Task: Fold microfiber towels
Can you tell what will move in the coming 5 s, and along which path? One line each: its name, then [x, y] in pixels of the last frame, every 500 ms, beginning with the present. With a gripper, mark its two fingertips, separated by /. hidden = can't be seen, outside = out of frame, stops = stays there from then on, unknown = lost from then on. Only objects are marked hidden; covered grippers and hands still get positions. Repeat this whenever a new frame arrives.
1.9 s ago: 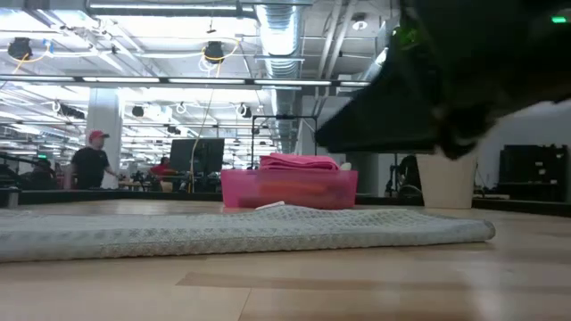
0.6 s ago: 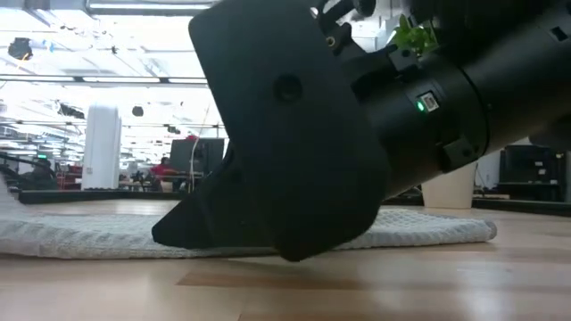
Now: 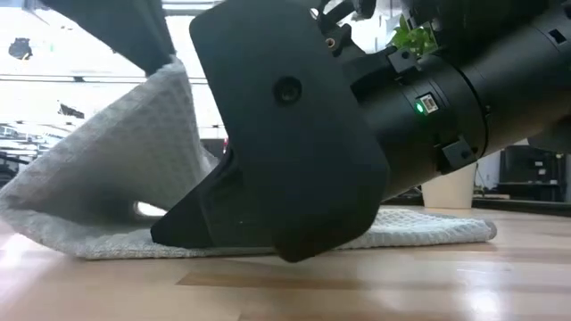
grey microfiber towel: [219, 205] [222, 215] [223, 220] [223, 221] [225, 221] [232, 220] [246, 219] [252, 222] [257, 222] [260, 226] [263, 225]
robot's left gripper: [168, 78]/[168, 78] [184, 130]/[184, 130] [209, 139]/[197, 144] [217, 131]/[199, 138] [145, 94]/[106, 84] [118, 121]/[80, 119] [151, 144]/[132, 154] [161, 176]/[145, 198] [170, 179]/[159, 201] [170, 188]/[157, 210] [148, 151]/[141, 166]
robot's right gripper: [164, 246]/[186, 242] [164, 247]/[186, 242] [162, 245]/[185, 241] [157, 239]/[181, 237] [159, 230]/[181, 228] [188, 231]/[207, 227] [205, 216]/[221, 211] [256, 185]/[268, 179] [249, 138]/[263, 138] [224, 218]/[242, 215] [231, 228]/[249, 224]

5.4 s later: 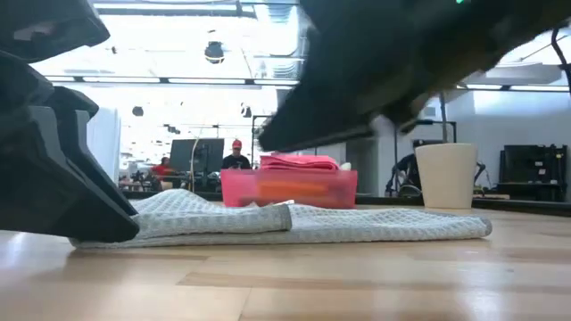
grey microfiber towel: [266, 225] [265, 225] [264, 225] [264, 225] [264, 225] [255, 220] [238, 208] [226, 194] [215, 187] [204, 184] [192, 187]
robot's left gripper: [128, 234]/[124, 243] [158, 176]/[150, 187] [248, 165]/[255, 175] [258, 177]/[261, 189] [233, 222]/[234, 239] [257, 218]/[260, 234] [211, 155]/[207, 163] [131, 181]/[125, 188] [139, 176]/[135, 183] [140, 176]/[135, 183] [129, 172]/[123, 179]
robot's right gripper: [258, 152]/[273, 153] [429, 182]/[437, 178] [488, 184]/[513, 189] [463, 216]/[491, 223] [448, 229]/[465, 235] [421, 206]/[424, 207] [319, 127]/[321, 129] [265, 73]/[266, 76] [253, 55]/[255, 59] [184, 74]/[188, 80] [142, 114]/[147, 120]

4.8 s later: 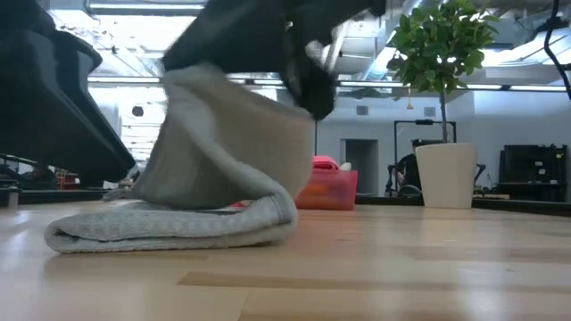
grey microfiber towel: [196, 180] [186, 198] [184, 204] [184, 204] [185, 204] [188, 204] [188, 204] [191, 205] [191, 207] stops
robot's left gripper: [132, 170]/[126, 177] [118, 181]/[110, 189] [93, 89]/[81, 84] [93, 138]/[83, 145] [124, 204]/[96, 233] [110, 190]/[80, 217] [151, 173]/[138, 198] [165, 195]/[156, 213] [187, 166]/[187, 167] [175, 193]/[170, 200] [154, 142]/[141, 154]
robot's right gripper: [171, 72]/[175, 77] [135, 119]/[141, 125] [126, 80]/[157, 114] [193, 84]/[220, 107] [205, 67]/[231, 95] [208, 63]/[233, 93] [210, 68]/[235, 96] [215, 73]/[237, 97] [219, 78]/[237, 97] [233, 91]/[250, 108] [270, 95]/[281, 116]

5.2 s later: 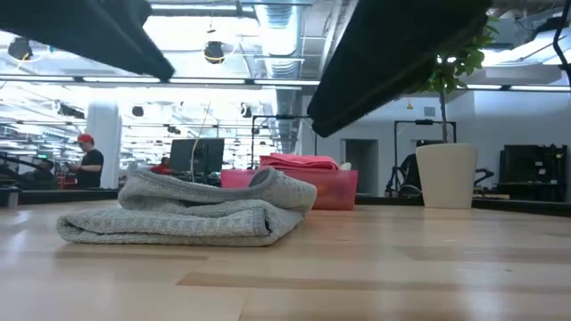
robot's left gripper: [174, 81]/[154, 78] [154, 159]/[107, 160] [155, 186]/[120, 192] [143, 175]/[141, 175] [125, 180]/[124, 180] [108, 198]/[107, 198] [111, 192]/[111, 192] [111, 188]/[111, 188] [109, 188]/[109, 188] [111, 186]/[110, 186] [115, 184]/[115, 184]
robot's right gripper: [315, 117]/[319, 130] [330, 105]/[330, 124] [332, 104]/[333, 123] [335, 103]/[335, 122] [326, 108]/[327, 124] [273, 74]/[279, 87] [246, 125]/[257, 134] [248, 191]/[259, 187] [257, 214]/[268, 206] [256, 182]/[256, 182] [224, 116]/[224, 116]

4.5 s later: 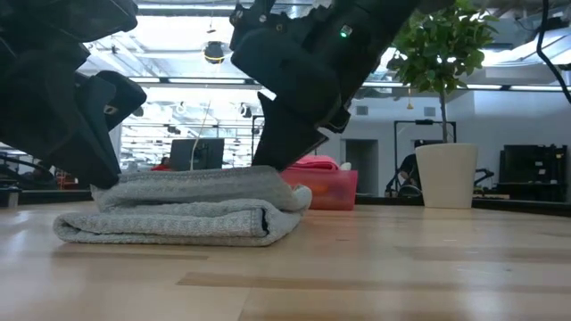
grey microfiber towel: [185, 209] [183, 204] [182, 200] [181, 202] [180, 203] [178, 202] [169, 197] [160, 199] [156, 206] [152, 211] [152, 211]
robot's left gripper: [111, 186]/[110, 186] [115, 184]/[115, 184] [116, 183]/[115, 183] [117, 181]/[116, 181] [113, 176]/[113, 176] [103, 174]/[103, 174] [77, 143]/[77, 143] [58, 147]/[57, 147] [41, 157]/[41, 157] [110, 53]/[108, 51] [150, 150]/[150, 150]
robot's right gripper: [256, 182]/[256, 182] [224, 116]/[224, 116] [184, 124]/[187, 125] [172, 129]/[186, 131] [216, 137]/[238, 142] [223, 139]/[245, 145] [222, 158]/[238, 163] [205, 187]/[222, 190] [198, 224]/[216, 223] [199, 225]/[216, 224] [192, 147]/[209, 152]

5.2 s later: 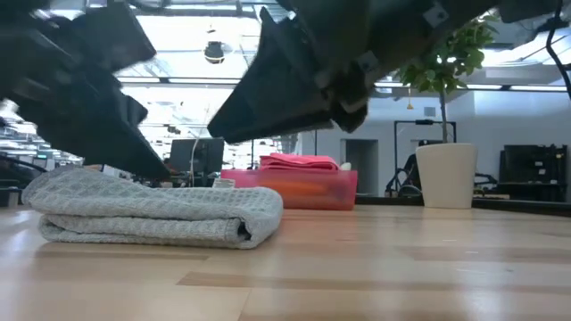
grey microfiber towel: [152, 211] [150, 212] [151, 212] [164, 211] [204, 214] [260, 220] [319, 226] [370, 229] [399, 231] [396, 233] [424, 232]
robot's left gripper: [165, 179]/[165, 180] [159, 209]/[159, 209] [156, 212]/[156, 212] [154, 215]/[154, 215] [171, 165]/[171, 165] [227, 117]/[229, 109] [247, 220]/[259, 207] [244, 230]/[253, 225] [247, 226]/[250, 225] [259, 224]/[260, 223] [255, 229]/[257, 228]
robot's right gripper: [214, 130]/[229, 136] [217, 154]/[228, 155] [174, 215]/[199, 198] [210, 252]/[229, 233] [279, 266]/[280, 261] [363, 281]/[352, 253] [461, 273]/[415, 230] [557, 280]/[496, 236] [557, 268]/[506, 227] [512, 35]/[487, 69] [493, 236]/[492, 236]

